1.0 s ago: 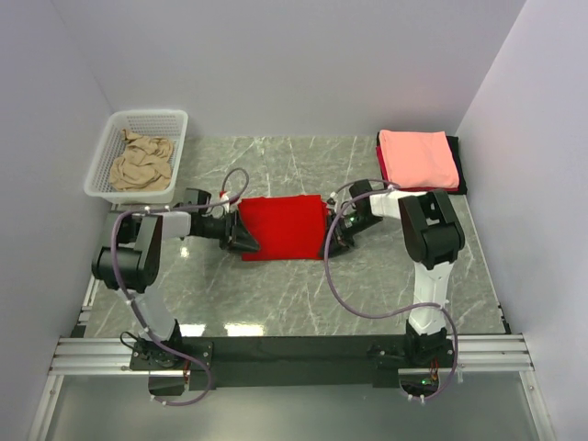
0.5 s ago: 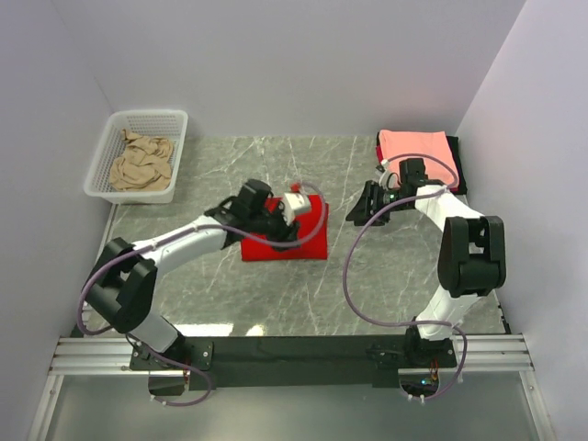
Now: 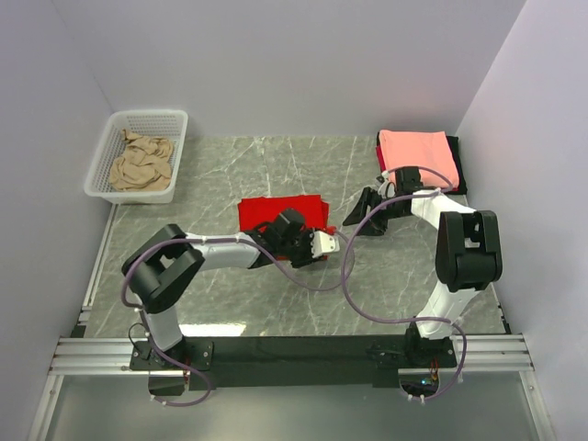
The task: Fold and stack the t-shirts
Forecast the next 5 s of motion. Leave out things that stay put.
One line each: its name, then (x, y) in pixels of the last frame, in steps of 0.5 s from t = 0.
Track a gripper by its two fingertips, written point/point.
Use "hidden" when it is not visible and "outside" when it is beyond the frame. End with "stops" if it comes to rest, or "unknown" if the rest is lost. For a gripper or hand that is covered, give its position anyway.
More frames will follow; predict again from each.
folded red t-shirt: (284, 228) (284, 228) (285, 227) (287, 226) (287, 225) (292, 220) (320, 201) (350, 178) (369, 161) (384, 153) (393, 146)
robot's left gripper: (316, 249)/(317, 260) (318, 256)/(318, 256) (321, 238)/(321, 238) (322, 237)/(322, 237) (321, 235)/(321, 235) (319, 224)/(321, 229) (287, 196)/(298, 213) (278, 203)/(293, 221) stops
robot's right gripper: (344, 224)/(354, 232) (340, 223)/(352, 235) (330, 219)/(341, 234) (315, 210)/(324, 228) (309, 203)/(314, 215) (312, 204)/(312, 204) (337, 180)/(337, 180) (367, 148)/(367, 148) (379, 130)/(379, 130) (391, 123)/(391, 123) (396, 116)/(396, 116)

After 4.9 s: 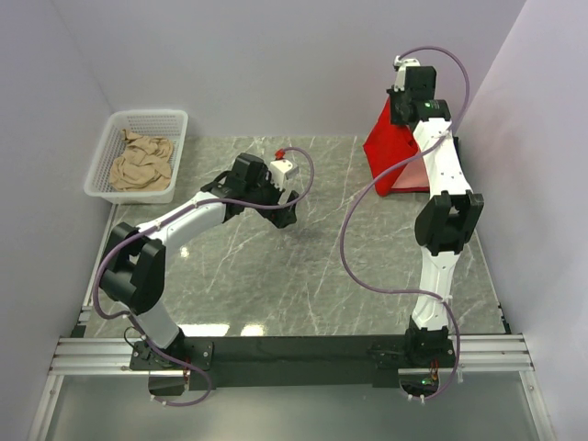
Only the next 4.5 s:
folded red t-shirt: (393, 147) (395, 142) (397, 139) (404, 137) (413, 142) (417, 150) (419, 157) stops
robot's left gripper: (277, 202)/(296, 220) (278, 202)/(296, 220) (279, 203)/(297, 221) (282, 200)/(300, 217) (286, 200)/(304, 217) (287, 199)/(305, 215) (286, 194)/(305, 210) (265, 177)/(287, 189) (229, 180)/(254, 187) (210, 226)/(236, 236)
robot's right gripper: (396, 116)/(396, 116) (398, 111)/(398, 111) (401, 104)/(401, 104) (410, 104)/(410, 104) (434, 106)/(434, 106) (438, 122)/(438, 122) (444, 129)/(453, 126) (434, 125)/(460, 120) (369, 155)/(392, 148) (344, 224)/(364, 215)

